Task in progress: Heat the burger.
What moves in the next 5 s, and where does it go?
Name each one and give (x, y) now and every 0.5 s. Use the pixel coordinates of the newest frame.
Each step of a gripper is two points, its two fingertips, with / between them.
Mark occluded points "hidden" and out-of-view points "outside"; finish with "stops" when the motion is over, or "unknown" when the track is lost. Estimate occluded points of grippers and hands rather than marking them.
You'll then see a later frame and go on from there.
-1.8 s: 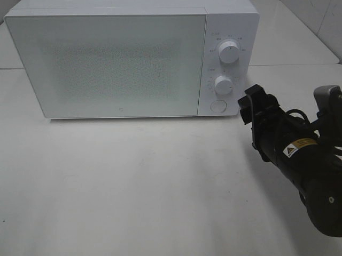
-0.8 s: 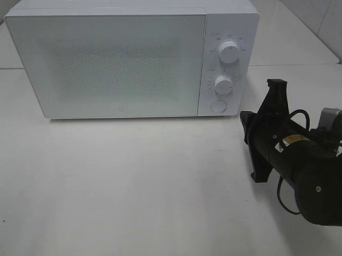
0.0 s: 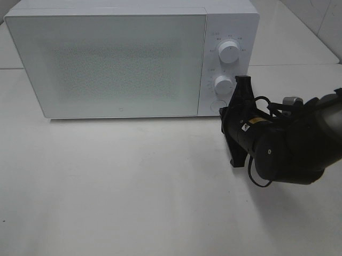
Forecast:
white microwave door: (111, 66) (111, 66) (111, 66) (111, 66) (110, 70) (109, 74) (98, 90) (68, 114) (61, 118) stops
right gripper: (230, 113)/(230, 115) (224, 109)/(224, 111) (222, 108)/(222, 110) (220, 106)/(220, 109) (219, 106)/(219, 108) (218, 105)/(218, 108) (218, 105)/(218, 108) (218, 105)/(218, 108) (220, 104)/(220, 107) (221, 102)/(221, 106) (209, 116)/(211, 118)

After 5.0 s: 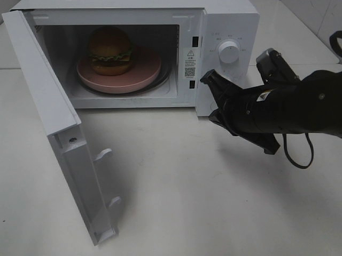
right gripper: (209, 116)/(211, 118) (203, 142)/(204, 146) (220, 137)/(218, 139) (229, 138)/(228, 141) (237, 133)/(235, 153) (242, 118)/(237, 161) (222, 106)/(217, 146) (187, 89)/(185, 124) (165, 80)/(164, 113) (148, 75)/(147, 107) (138, 73)/(137, 105)

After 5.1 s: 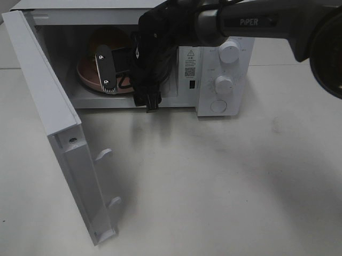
burger with lettuce and cheese: (111, 51) (111, 51) (111, 51) (121, 49) (119, 54) (118, 60) (116, 66) (126, 71) (153, 76) (183, 80) (217, 86)
pink plate: (119, 69) (119, 69) (120, 68) (129, 66) (129, 72) (130, 78) (130, 83) (142, 89) (170, 99) (202, 108) (238, 117)
right gripper: (137, 72)/(136, 104) (131, 70)/(130, 101) (133, 81)/(133, 89) (139, 82)/(139, 87) (145, 86)/(145, 91) (151, 90)/(150, 95) (157, 94)/(156, 99) (174, 100)/(172, 106) (205, 111)/(204, 117) (238, 128)/(237, 135) (267, 149)/(269, 159)

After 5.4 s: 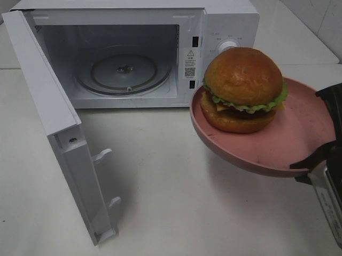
burger with lettuce and cheese: (244, 90) (305, 82) (341, 85) hidden hidden hidden hidden hidden hidden hidden hidden
pink plate: (267, 125) (324, 118) (341, 120) hidden hidden hidden hidden hidden hidden (341, 175) (341, 174)
right gripper: (290, 166)/(296, 178) (341, 155)/(341, 166) outside outside outside (341, 168)/(341, 176) (340, 174)/(339, 181) (339, 179)/(336, 188) (339, 180)/(335, 193) (337, 171)/(327, 191) (331, 150)/(316, 180)

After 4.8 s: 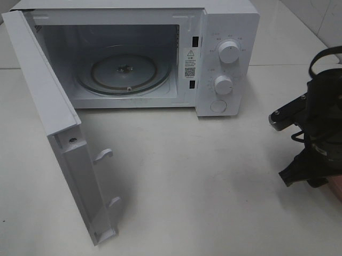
right gripper: (334, 156)/(315, 185) (328, 142)/(316, 172) outside outside outside outside outside outside outside outside outside

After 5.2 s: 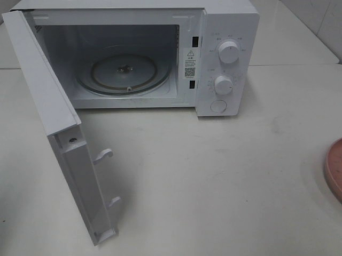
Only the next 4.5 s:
white microwave door: (61, 118) (61, 118) (61, 118) (61, 118) (65, 117) (95, 100) (107, 81) (110, 71) (111, 67) (111, 66)
left gripper: outside outside outside outside (38, 109)/(42, 113) (87, 105)/(90, 107) (118, 78)/(122, 80) (134, 54)/(138, 55) (150, 49)/(153, 50) (164, 52)/(168, 53)

